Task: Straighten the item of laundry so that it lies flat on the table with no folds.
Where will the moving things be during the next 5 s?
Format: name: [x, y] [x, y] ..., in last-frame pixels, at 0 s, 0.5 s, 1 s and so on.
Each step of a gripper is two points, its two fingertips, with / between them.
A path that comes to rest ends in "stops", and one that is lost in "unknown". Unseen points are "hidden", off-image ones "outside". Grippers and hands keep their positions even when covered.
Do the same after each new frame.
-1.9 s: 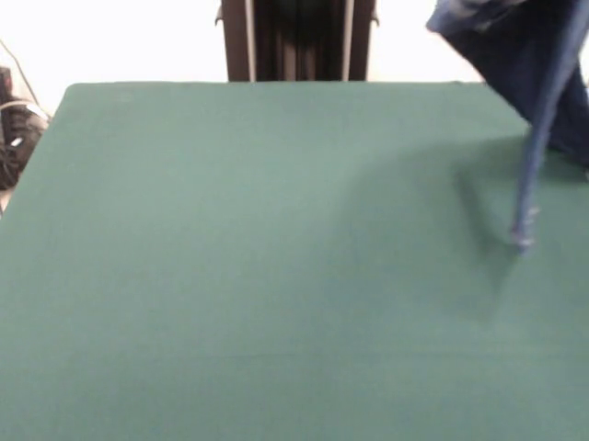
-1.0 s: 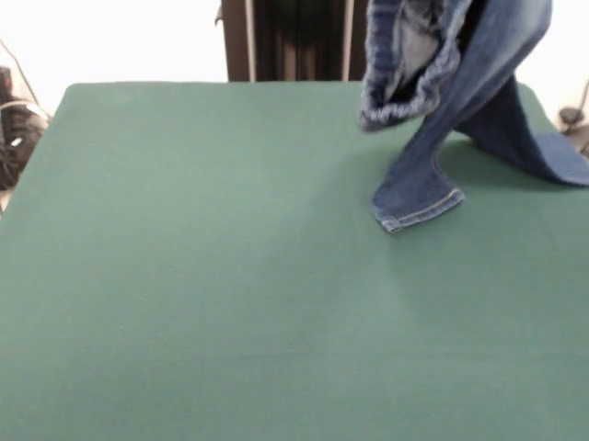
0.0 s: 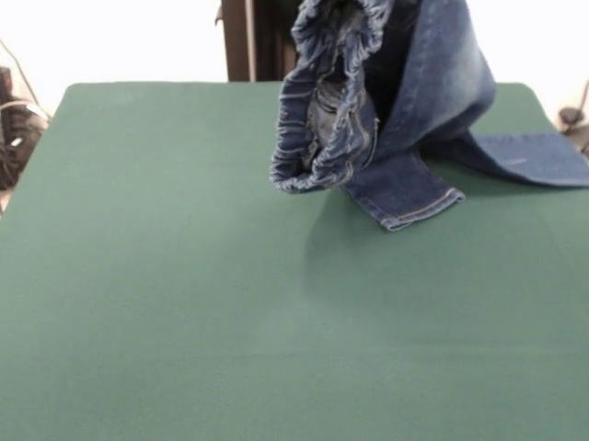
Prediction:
blue jeans: [407, 110] [388, 112] [354, 118] [385, 113] [437, 110] [486, 92] [547, 61] [559, 46] [570, 53] [573, 65] [568, 72]

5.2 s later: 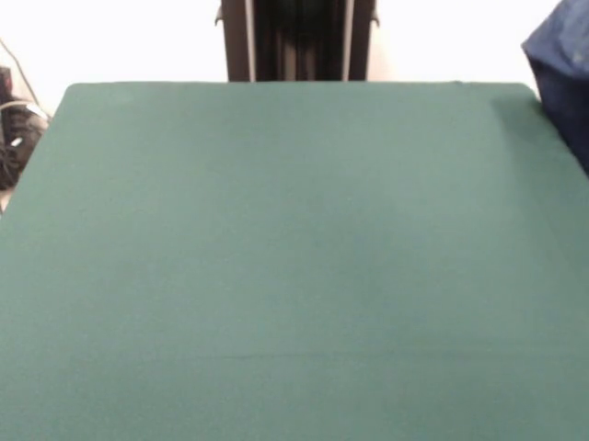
blue jeans: [565, 75] [564, 80] [555, 76] [503, 69] [454, 83] [432, 116] [419, 125] [458, 133] [503, 127] [511, 129] [510, 122]

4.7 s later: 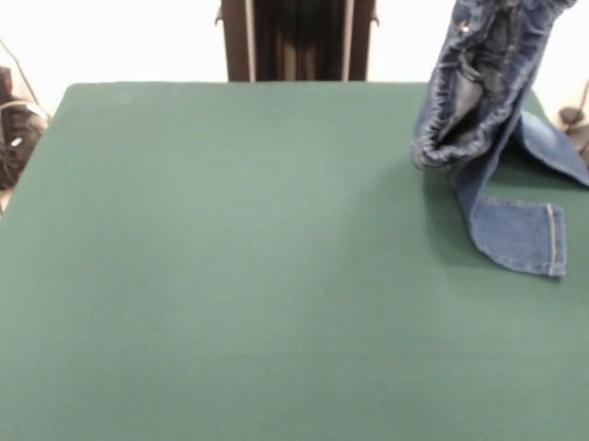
blue jeans: [503, 129] [515, 118] [531, 112] [553, 128] [575, 167] [581, 204] [578, 213] hidden hidden hidden hidden

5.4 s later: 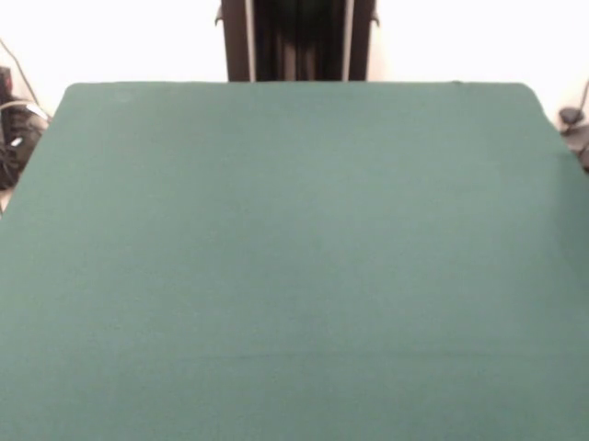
blue jeans: hidden [561, 90] [531, 88] [500, 92] [477, 105] [458, 113] [447, 118] [441, 128] [437, 153] [425, 204] [425, 204]

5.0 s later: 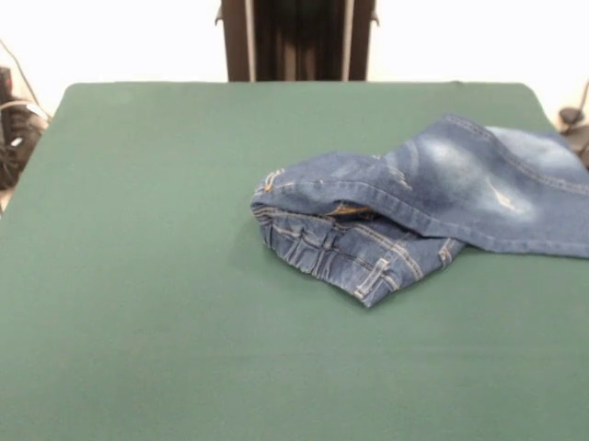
gripper: outside outside [414, 41]/[377, 23] [394, 18]/[361, 0] outside [395, 10]/outside [397, 44]/[365, 31] [395, 60]/[364, 49] [391, 50]/[361, 41] [370, 34]/[342, 24] [355, 53]/[329, 43]

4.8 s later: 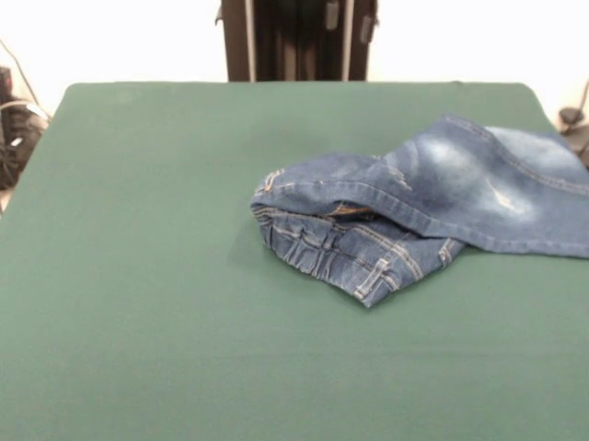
gripper: [360, 42]/[333, 31] [343, 71]/[318, 61] [340, 96]/[314, 86] [346, 112]/[320, 102] [341, 124]/[315, 113] [344, 148]/[316, 136] [352, 173]/[323, 161] [359, 174]/[330, 161] [377, 154]/[346, 139] [377, 132]/[344, 115] [376, 142]/[341, 124]

